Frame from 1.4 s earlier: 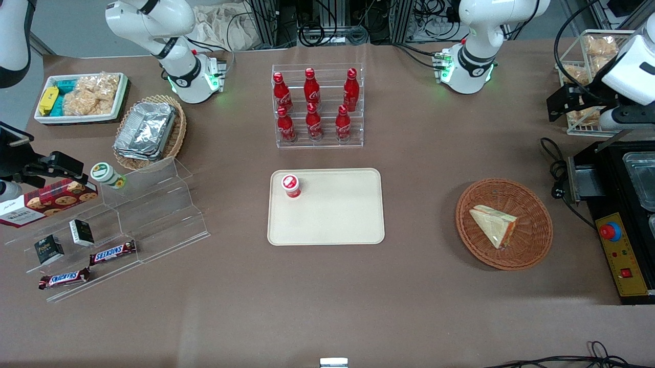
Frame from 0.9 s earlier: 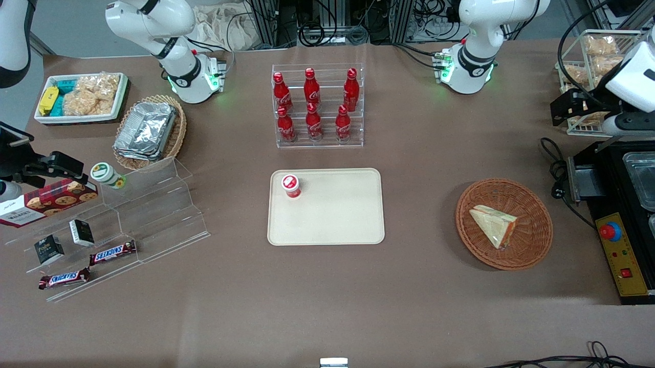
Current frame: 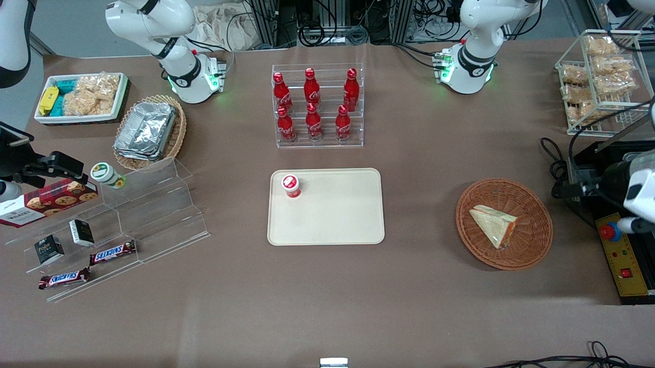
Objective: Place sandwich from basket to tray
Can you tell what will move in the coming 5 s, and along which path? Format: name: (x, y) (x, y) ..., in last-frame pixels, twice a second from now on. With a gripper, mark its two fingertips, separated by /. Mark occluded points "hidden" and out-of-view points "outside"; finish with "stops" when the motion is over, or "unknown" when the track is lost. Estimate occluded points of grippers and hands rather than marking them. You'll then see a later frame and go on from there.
triangular sandwich: (493, 224) (493, 224) (493, 224) (493, 224) (493, 224) (503, 215) (513, 198) (525, 152) (478, 111) hidden hidden
gripper: (560, 196)/(593, 188) (530, 226)/(557, 214) (508, 233)/(533, 221) (501, 240)/(524, 230) (499, 238)/(517, 230) (507, 236)/(513, 234) (530, 211)/(535, 210) (552, 160)/(558, 159) (488, 111)/(495, 112) (421, 143)/(428, 144) (381, 198)/(386, 198)

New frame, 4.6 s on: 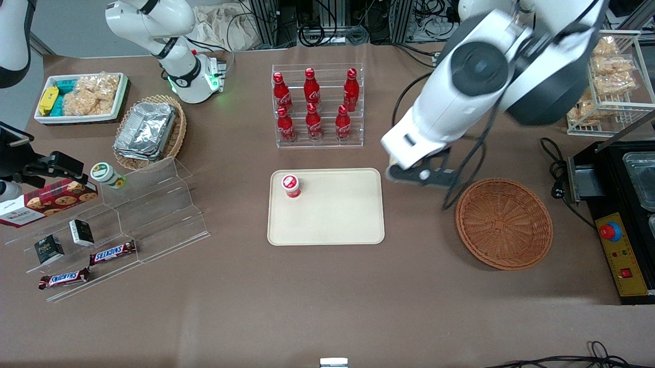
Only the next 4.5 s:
gripper: (402, 160)/(408, 161) (372, 205)/(377, 206) (356, 210)/(360, 210) (354, 218)/(365, 217) (359, 212)/(392, 207) (411, 191)/(449, 183) (471, 176)/(513, 168) (507, 180)/(550, 173) (534, 179)/(578, 174) (538, 176)/(582, 173)

